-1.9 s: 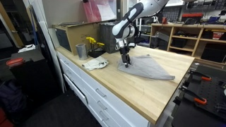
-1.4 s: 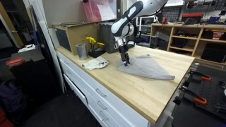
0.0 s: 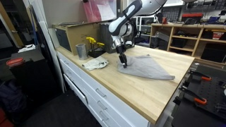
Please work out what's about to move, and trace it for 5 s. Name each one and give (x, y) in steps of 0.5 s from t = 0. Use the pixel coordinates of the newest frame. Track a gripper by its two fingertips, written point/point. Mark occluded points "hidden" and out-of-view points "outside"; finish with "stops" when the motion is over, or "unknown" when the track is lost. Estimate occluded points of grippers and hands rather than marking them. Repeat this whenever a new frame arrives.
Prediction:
gripper: (126, 68)/(125, 68) (125, 68)/(125, 68) (127, 67)/(127, 67) (129, 66)/(130, 66) (129, 56)/(133, 51) (129, 52)/(130, 50) (129, 65)/(126, 65) (128, 71)/(124, 71) (127, 73)/(124, 73) (132, 73)/(130, 70) (129, 67)/(128, 64)

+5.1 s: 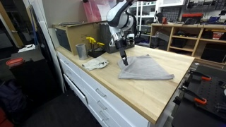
gripper: (127, 66)/(126, 65) (126, 69)/(124, 72) (127, 71)/(124, 74) (126, 69)/(123, 73) (130, 68)/(124, 72) (130, 70)/(125, 73) (128, 73)/(125, 76) (127, 74)/(124, 75) (127, 74)/(125, 75) (128, 76)/(127, 78) (133, 73)/(132, 75)

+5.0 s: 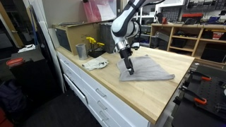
grey towel: (143, 69) (143, 69) (143, 69) (143, 69) (143, 69) (142, 69) (143, 68) (143, 65) (144, 63) stops
gripper: (133, 73)/(132, 75) (135, 68)/(136, 71) (130, 64)/(129, 69) (129, 66)/(127, 71) (130, 57)/(125, 61) (132, 60)/(126, 62) (131, 58)/(129, 59) (135, 55)/(135, 56) (143, 53)/(142, 53) (147, 52)/(142, 53) (144, 48)/(136, 49)

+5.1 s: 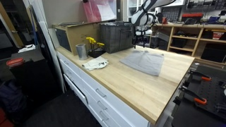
gripper: (143, 47)/(135, 48) (144, 47)/(137, 49) (144, 47)/(136, 49) (135, 50)/(128, 51) (128, 54)/(124, 55) (128, 58)/(124, 59) (128, 59)/(124, 60) (127, 58)/(123, 59) (125, 61)/(122, 61) (123, 61)/(123, 61) (123, 58)/(122, 58)

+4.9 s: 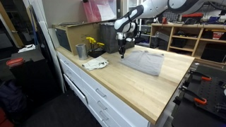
gripper: (123, 58)/(122, 59) (126, 58)/(124, 60) (126, 60)/(125, 61) (126, 58)/(124, 60) (127, 59)/(123, 61) (128, 60)/(125, 62) (128, 59)/(125, 61) stops

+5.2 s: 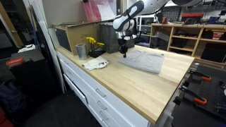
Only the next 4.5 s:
gripper: (125, 57)/(125, 58) (120, 54)/(120, 54) (118, 54)/(116, 56) (119, 51)/(115, 54) (135, 54)/(129, 56) (145, 62)/(139, 63) (153, 72)/(147, 73) (154, 74)/(148, 73) (153, 70)/(147, 69) (152, 64)/(147, 66)

